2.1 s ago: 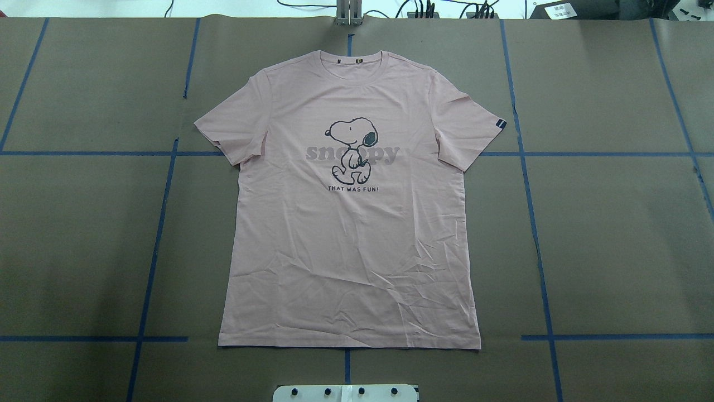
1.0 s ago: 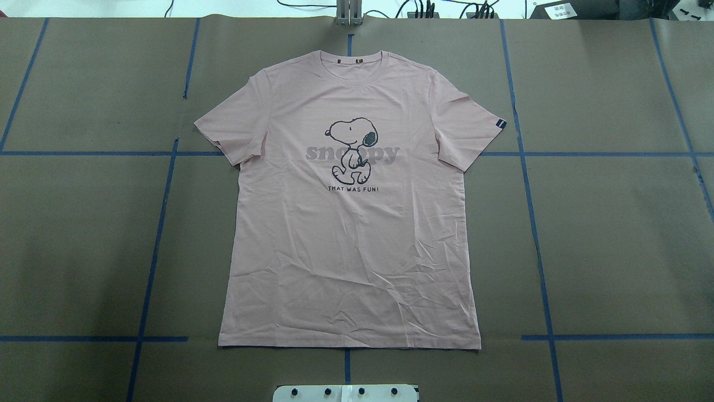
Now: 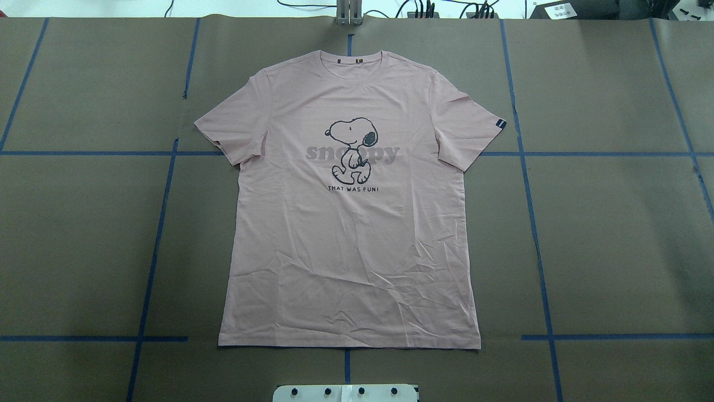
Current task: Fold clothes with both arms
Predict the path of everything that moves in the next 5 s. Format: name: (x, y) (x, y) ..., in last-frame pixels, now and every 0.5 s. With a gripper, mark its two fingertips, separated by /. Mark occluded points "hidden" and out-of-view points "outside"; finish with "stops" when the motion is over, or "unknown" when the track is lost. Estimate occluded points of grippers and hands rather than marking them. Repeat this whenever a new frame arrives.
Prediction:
robot's right gripper: outside (663, 56)/(703, 50) (546, 78)/(587, 75) (507, 111)/(541, 108) (488, 118)/(516, 117) (489, 121)/(514, 120) (491, 123)/(513, 122) (492, 123)/(510, 123) (497, 123)/(503, 123) (481, 111)/(482, 111) (430, 104)/(431, 104)

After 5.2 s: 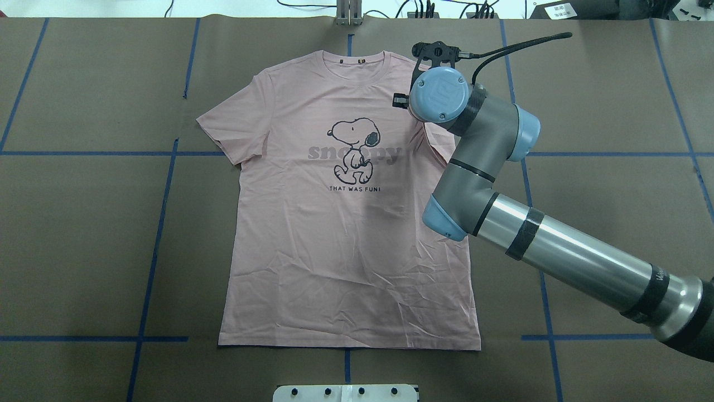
robot's left gripper: outside outside outside/(10, 64) (85, 68)/(114, 76) (167, 91)/(186, 93) (189, 111)/(208, 112) (191, 117)/(208, 117) (191, 117)/(206, 118) (193, 118)/(208, 118) (194, 120)/(208, 121) (202, 122)/(204, 122)
robot's right gripper: (420, 107)/(421, 107) (409, 103)/(428, 104) (454, 63)/(494, 63) (591, 62)/(630, 54) (649, 73)/(688, 63) stops

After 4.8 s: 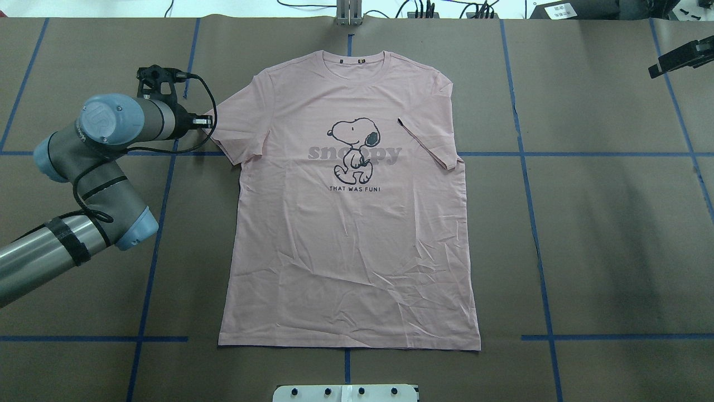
robot's left gripper: (197, 122)/(208, 122) (207, 120)/(208, 120) (234, 106)/(234, 106) (276, 104)/(276, 104) (281, 104)/(288, 104) (267, 110)/(302, 115) (248, 147)/(292, 154) (249, 239)/(293, 241) (237, 302)/(272, 299) (226, 330)/(255, 328) (218, 331)/(246, 329)
robot's right gripper: (652, 73)/(691, 63) (652, 73)/(690, 63) (652, 73)/(690, 63) (651, 73)/(690, 63) (645, 68)/(685, 61) (597, 82)/(636, 81) (517, 173)/(558, 177) (473, 274)/(514, 281) (467, 304)/(508, 310) stops

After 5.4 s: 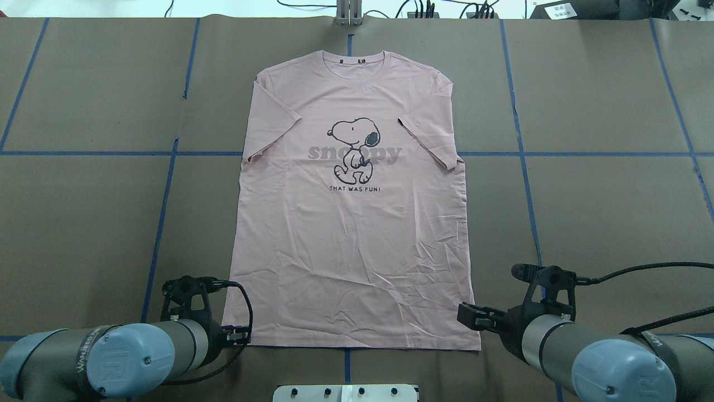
pink Snoopy T-shirt: (351, 204) (351, 204) (351, 204) (351, 204) (351, 204) (351, 204) (351, 204) (351, 204) (352, 204) (354, 211) (358, 236)
robot's left gripper: (218, 332)/(245, 330) (218, 334)/(244, 332) (221, 340)/(243, 338) (230, 340)/(235, 339) (234, 339)/(235, 339) (239, 339)/(239, 339) (243, 339)/(243, 339) (243, 339)/(244, 339) (244, 339)/(244, 339) (246, 337)/(247, 337) (225, 336)/(226, 336)
robot's right gripper: (464, 308)/(506, 314) (464, 307)/(506, 313) (464, 308)/(506, 314) (463, 308)/(506, 314) (460, 312)/(501, 318) (466, 329)/(497, 336) (459, 337)/(489, 343) (459, 337)/(483, 342) (468, 338)/(469, 338) (470, 333)/(471, 333) (501, 334)/(502, 334)

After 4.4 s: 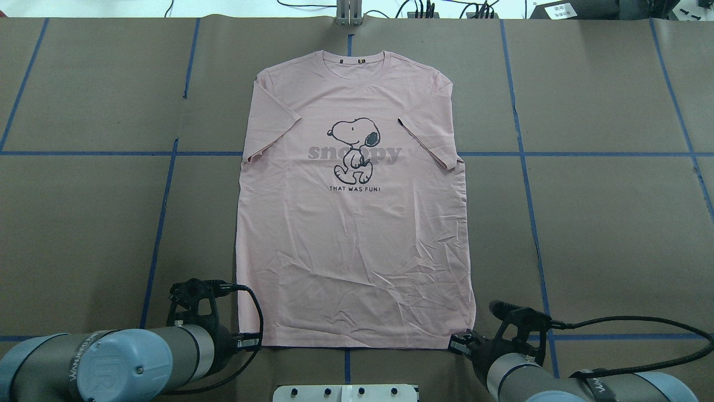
pink Snoopy T-shirt: (354, 205) (358, 230) (356, 237) (353, 198) (353, 182) (353, 176) stops
robot's left gripper: (246, 337)/(246, 337) (234, 342)/(235, 341) (210, 307)/(211, 307) (220, 206)/(221, 206) (236, 142)/(237, 142) (245, 114)/(246, 114) (246, 106)/(247, 106) (227, 106)/(253, 111) (210, 134)/(248, 141) (225, 181)/(263, 185) (218, 195)/(256, 198)
robot's right gripper: (469, 334)/(470, 334) (495, 333)/(496, 333) (506, 324)/(507, 324) (477, 229)/(478, 229) (461, 145)/(462, 145) (455, 116)/(456, 116) (455, 105)/(456, 105) (439, 101)/(469, 106) (432, 101)/(472, 103) (416, 118)/(458, 118) (415, 131)/(456, 125)

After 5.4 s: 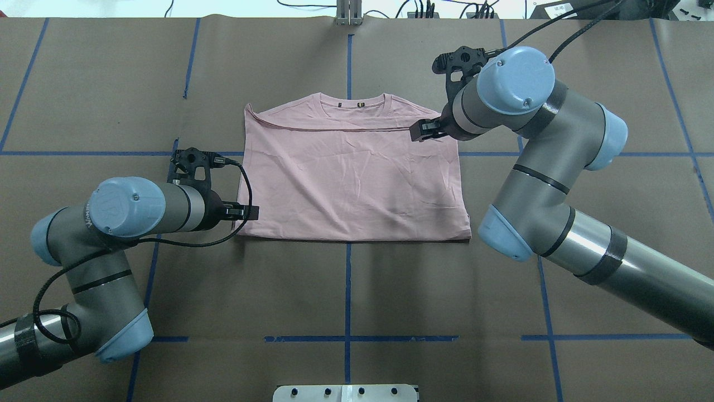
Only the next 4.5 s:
pink Snoopy T-shirt: (351, 171) (351, 171) (351, 171) (334, 168) (312, 164) (285, 139) (269, 128) stops
robot's left gripper: (219, 208)/(255, 212) (233, 218)/(251, 220) (236, 223)/(252, 224) (226, 222)/(227, 222) (185, 142)/(185, 142) (185, 60)/(185, 60) (172, 50)/(187, 55) (169, 51)/(205, 65) stops
robot's right gripper: (421, 137)/(462, 130) (423, 136)/(465, 129) (426, 135)/(467, 128) (430, 136)/(471, 129) (430, 136)/(472, 129) (430, 134)/(471, 128) (406, 133)/(448, 131) (351, 120)/(389, 122) (343, 124)/(374, 126) (342, 134)/(366, 136)

